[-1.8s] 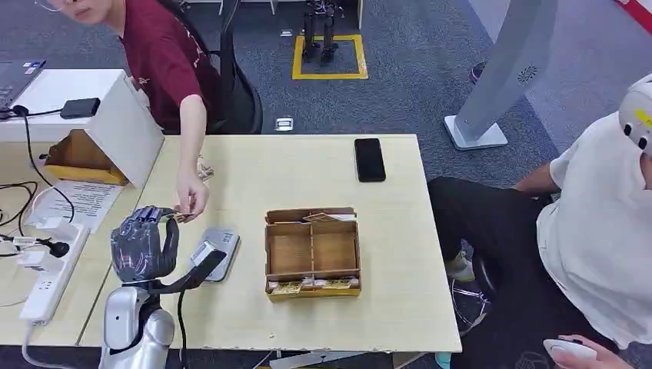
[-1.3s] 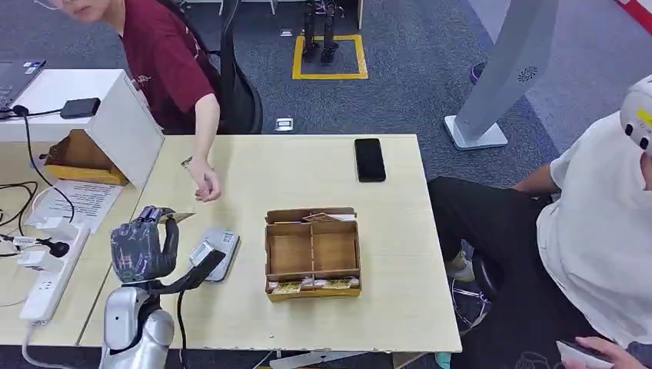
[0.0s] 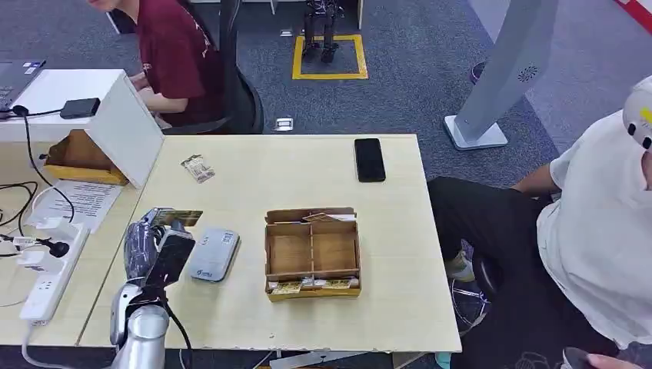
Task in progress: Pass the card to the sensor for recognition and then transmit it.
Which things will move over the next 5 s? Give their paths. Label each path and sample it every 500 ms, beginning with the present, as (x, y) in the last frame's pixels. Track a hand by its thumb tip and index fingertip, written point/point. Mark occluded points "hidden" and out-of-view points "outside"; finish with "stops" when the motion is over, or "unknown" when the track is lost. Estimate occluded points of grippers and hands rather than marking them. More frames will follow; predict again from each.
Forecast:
gold printed card: (180, 218) (181, 219) (184, 223) (187, 228) (185, 229) (182, 233) (179, 243) (179, 248) (182, 249) (195, 249) (205, 245)
white VR controller: (581, 365) (580, 367) hidden hidden hidden hidden hidden hidden (565, 360) (556, 356) (548, 359)
five-fingered robot hand: (176, 221)/(169, 212) (177, 222)/(168, 213) (182, 227)/(170, 220) (188, 232)/(172, 227) (186, 234)/(172, 228) (182, 237)/(168, 232) (180, 247)/(166, 242) (180, 252)/(166, 247) (183, 252)/(169, 247) (196, 252)/(183, 246) (205, 249)/(192, 243)
human hand on the left: (135, 91)/(129, 98) (88, 69)/(80, 71) (78, 64)/(68, 68) (79, 64)/(69, 72) (85, 65)/(74, 70) (119, 76)/(112, 79) (209, 133)/(219, 137) (229, 169)/(244, 174) stops
human hand on the right: (589, 358)/(570, 367) outside outside outside outside outside outside outside (566, 350)/(546, 363) (553, 343)/(531, 359) (547, 347)/(526, 364)

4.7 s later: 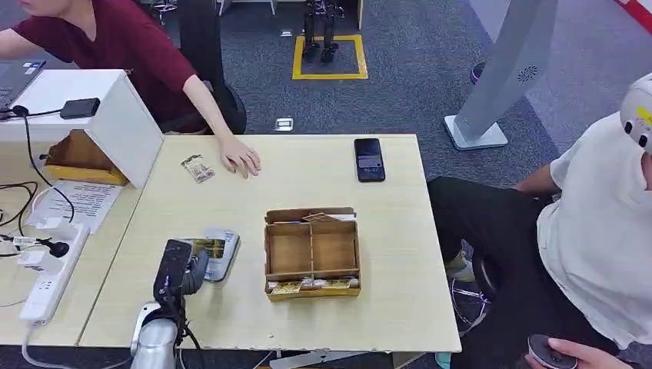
white VR controller: (553, 356) (545, 362) (542, 364) (539, 365) (536, 363) (534, 362) (534, 360) (532, 362) (531, 364) (546, 361) (554, 360)
five-fingered robot hand: (203, 252)/(189, 246) (206, 247)/(194, 241) (205, 246)/(193, 240) (202, 245)/(190, 237) (200, 244)/(188, 235) (198, 244)/(188, 234) (198, 244)/(190, 235) (200, 244)/(193, 236) (203, 245)/(195, 236) (207, 247)/(200, 237) (202, 242)/(191, 234)
human hand on the right: (549, 343)/(528, 359) (546, 351)/(525, 367) (543, 354)/(523, 367) (539, 353)/(520, 367) (533, 350)/(516, 366) (529, 347)/(513, 366) (526, 345)/(511, 365) (523, 345)/(509, 366) (522, 347)/(508, 367) (547, 354)/(523, 365) (558, 358)/(531, 363)

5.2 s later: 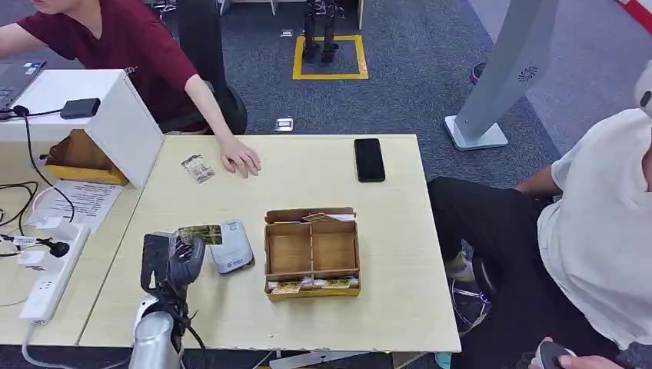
gold printed card: (200, 235) (180, 228) (180, 219) (180, 217) (180, 217) (178, 214) (175, 209) (174, 209) (181, 202) (197, 181) (207, 170)
white VR controller: (556, 360) (530, 352) (521, 350) (521, 350) (521, 352) (521, 354) (521, 353) (522, 353) (522, 353) (522, 355) (549, 347)
five-fingered robot hand: (199, 239)/(185, 232) (180, 233)/(164, 228) (179, 223)/(163, 219) (179, 221)/(163, 217) (179, 221)/(163, 217) (178, 218)/(161, 214) (176, 213)/(159, 210) (176, 214)/(158, 210) (181, 216)/(157, 207) (192, 217)/(155, 199) (199, 218)/(154, 194)
human hand on the left: (231, 170)/(246, 176) (231, 170)/(246, 176) (225, 171)/(248, 174) (183, 190)/(195, 190) (178, 204)/(191, 209) (184, 205)/(195, 214) (186, 199)/(196, 209) (184, 199)/(195, 208) (188, 193)/(198, 202) (199, 177)/(207, 189) (205, 169)/(214, 182)
human hand on the right: (560, 360)/(533, 362) (528, 340)/(502, 354) (517, 340)/(493, 351) (518, 341)/(494, 351) (520, 344)/(495, 354) (520, 346)/(495, 356) (520, 346)/(496, 355) (521, 345)/(497, 354) (521, 345)/(496, 355) (521, 347)/(496, 357) (547, 341)/(524, 351)

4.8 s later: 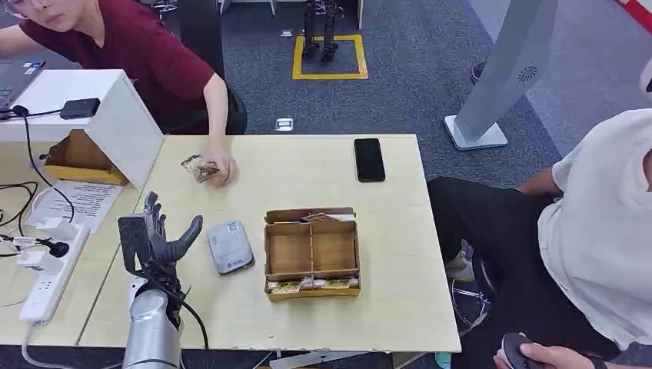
white VR controller: (523, 356) (588, 334) (638, 318) (635, 313) (643, 300) (630, 301) (618, 302) (578, 290) (558, 286) (551, 287) (549, 287)
five-fingered robot hand: (199, 218)/(154, 194) (199, 218)/(154, 194) (200, 217)/(155, 194) (201, 227)/(145, 172) (205, 237)/(154, 180) (223, 254)/(190, 200) (241, 271)/(226, 220) (257, 286)/(250, 235) (285, 305)/(289, 252) (297, 319)/(306, 266) (300, 323)/(310, 270)
human hand on the left: (205, 168)/(213, 180) (205, 171)/(215, 185) (205, 174)/(217, 190) (209, 173)/(219, 183) (203, 160)/(211, 166) (196, 161)/(207, 171) (189, 163)/(203, 176) (190, 168)/(200, 181) (196, 166)/(206, 179) (199, 167)/(211, 179) (193, 164)/(207, 177)
human hand on the right: (522, 349)/(496, 359) (585, 329)/(566, 340) (631, 314)/(618, 325) (627, 308)/(615, 322) (639, 292)/(630, 313) (622, 290)/(612, 304) (605, 289)/(594, 295) (568, 279)/(555, 283) (550, 275)/(536, 280) (542, 276)/(530, 281) (540, 277)/(528, 282)

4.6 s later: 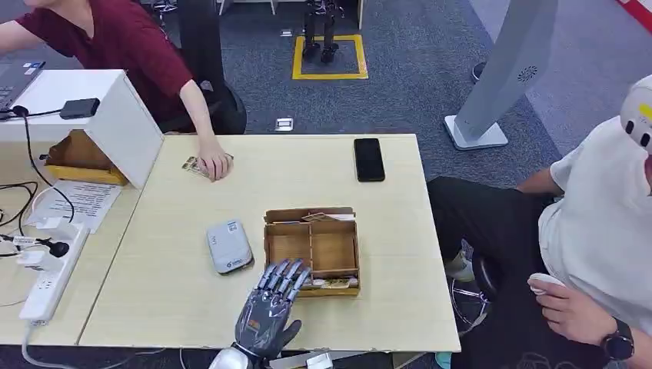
pale printed card: (200, 167) (200, 168) (201, 168) (202, 167) (204, 165) (210, 162) stops
five-fingered robot hand: (298, 322)/(309, 269) (300, 323)/(310, 271) (302, 324)/(312, 272) (298, 314)/(304, 261) (292, 300)/(293, 245) (293, 299)/(294, 244) (295, 303)/(298, 248) (295, 304)/(298, 251) (295, 300)/(298, 255) (294, 294)/(296, 264) (291, 287)/(293, 276)
human hand on the left: (200, 167)/(212, 179) (191, 163)/(206, 176) (183, 160)/(199, 173) (183, 162)/(198, 173) (189, 166)/(201, 173) (194, 165)/(204, 169) stops
human hand on the right: (541, 276)/(529, 281) (540, 277)/(528, 282) (539, 277)/(527, 282) (539, 277)/(527, 282) (541, 276)/(528, 281) (543, 273)/(530, 277) (543, 274)/(530, 278) (541, 278)/(529, 284) (541, 280)/(528, 286) (550, 277)/(532, 283) (565, 272)/(540, 278)

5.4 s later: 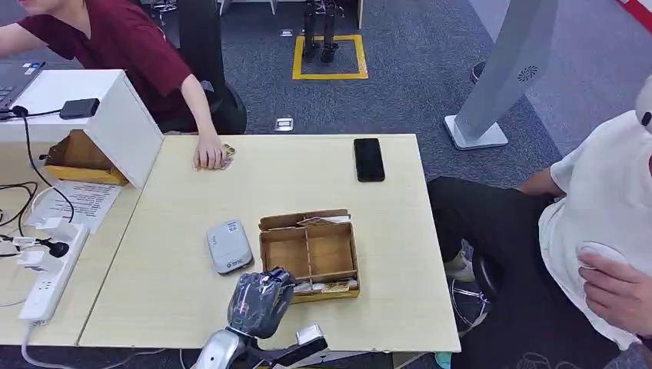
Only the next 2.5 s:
gold printed card: hidden (274, 256) (252, 201) (214, 163) (187, 139) (179, 136)
white VR controller: (602, 260) (630, 250) (598, 269) (573, 284) (555, 295) (548, 299)
five-fingered robot hand: (290, 285)/(292, 278) (281, 255)/(279, 246) (256, 197)/(258, 188) (219, 159)/(220, 149) (194, 135)/(192, 124) (185, 132)/(183, 122)
human hand on the left: (196, 165)/(204, 168) (197, 165)/(204, 168) (194, 162)/(202, 169) (196, 140)/(207, 155) (194, 128)/(205, 144) (187, 128)/(193, 140)
human hand on the right: (601, 252)/(579, 256) (617, 248)/(606, 264) (578, 266)/(570, 281) (560, 272)/(547, 290) (546, 277)/(530, 298) (539, 279)/(524, 302)

